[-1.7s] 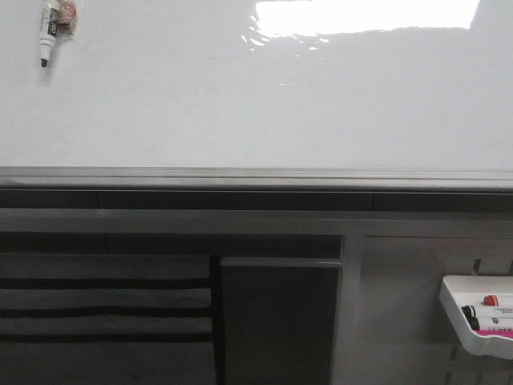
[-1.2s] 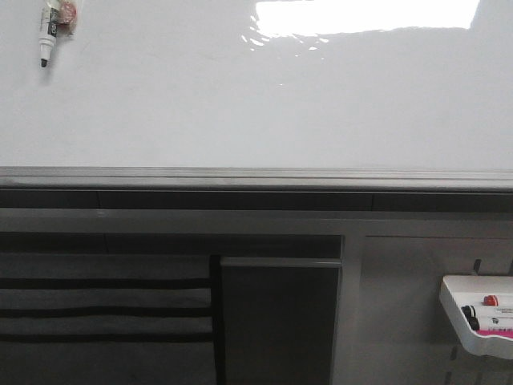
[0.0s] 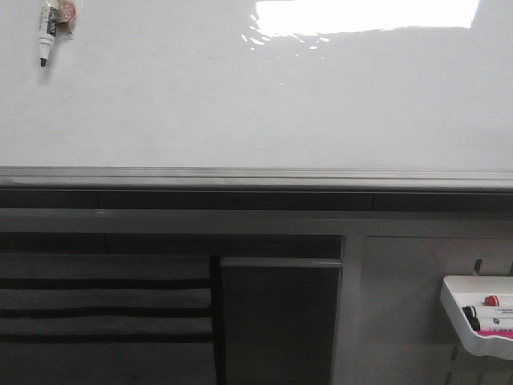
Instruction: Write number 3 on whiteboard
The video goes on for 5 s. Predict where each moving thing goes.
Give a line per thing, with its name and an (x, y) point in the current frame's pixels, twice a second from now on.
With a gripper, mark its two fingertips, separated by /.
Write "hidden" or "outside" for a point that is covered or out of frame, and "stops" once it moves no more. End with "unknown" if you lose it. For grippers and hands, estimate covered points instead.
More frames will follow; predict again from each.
whiteboard marker with taped red magnet: (53, 6) (53, 6) (53, 6) (53, 6) (53, 6) (53, 6) (53, 11) (109, 25) (179, 42) (185, 39) (186, 39)
left gripper: outside outside outside outside (74, 48)/(18, 47) (71, 38)/(36, 36) (61, 39)/(35, 34) (104, 65)/(84, 38) (160, 96)/(148, 44) (168, 96)/(157, 39) (169, 95)/(157, 38)
right gripper: outside outside outside outside outside outside outside outside (346, 75)/(365, 24) (239, 8)/(249, 0) (229, 22)/(234, 0)

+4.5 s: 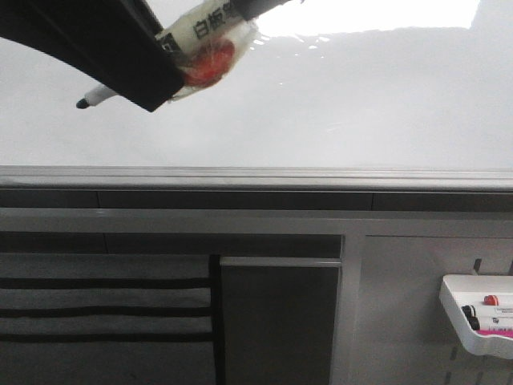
whiteboard marker with taped red magnet: (185, 39) (186, 39) (186, 38) (186, 38) (186, 38) (230, 17) (304, 13) (450, 56) (413, 16) (379, 13) (334, 35)
left gripper: (168, 96)/(157, 38) (169, 95)/(157, 38) (169, 95)/(158, 38) (169, 95)/(158, 38) (169, 95)/(158, 38) (130, 47)/(117, 17) (99, 8)/(84, 0) outside outside outside outside
right gripper: (239, 8)/(248, 0) (229, 22)/(234, 0) (230, 21)/(234, 0) (234, 28)/(232, 2) (235, 29)/(232, 2) outside outside (492, 45)/(490, 25) (458, 13)/(455, 7) (422, 9)/(412, 3) (368, 28)/(354, 16)

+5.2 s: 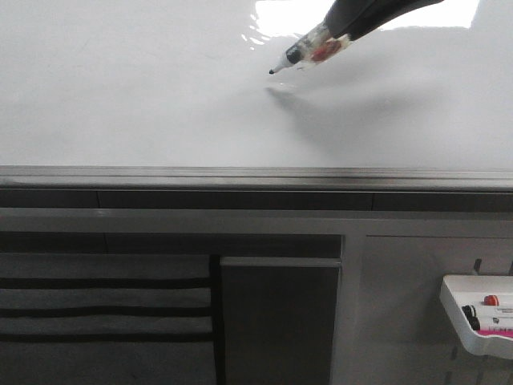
whiteboard marker with taped red magnet: (313, 43) (324, 72) (336, 94) (270, 68) (313, 45) (326, 50) (299, 25) (272, 1) (272, 0) (218, 2) (125, 5)
left gripper: outside outside outside outside outside outside outside (244, 95)/(244, 36) (246, 83)/(249, 38) (200, 68)/(199, 35) (122, 52)/(110, 29)
right gripper: (343, 37)/(329, 22) (354, 64)/(340, 49) (365, 84)/(351, 69) (302, 61)/(287, 45) (362, 38)/(349, 16) (386, 44)/(375, 21) (368, 22)/(356, 11) (349, 1)/(337, 0) (350, 0)/(338, 0) outside outside

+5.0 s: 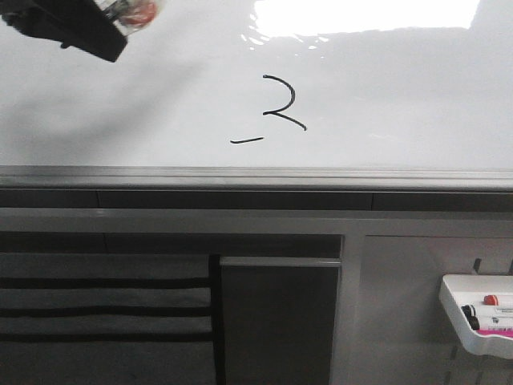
whiteboard marker with taped red magnet: (123, 5) (83, 38) (86, 42) (85, 46) (85, 51) stops
left gripper: (120, 51)/(108, 29) (81, 84)/(72, 38) (84, 87)/(75, 38) outside outside outside outside outside outside outside outside

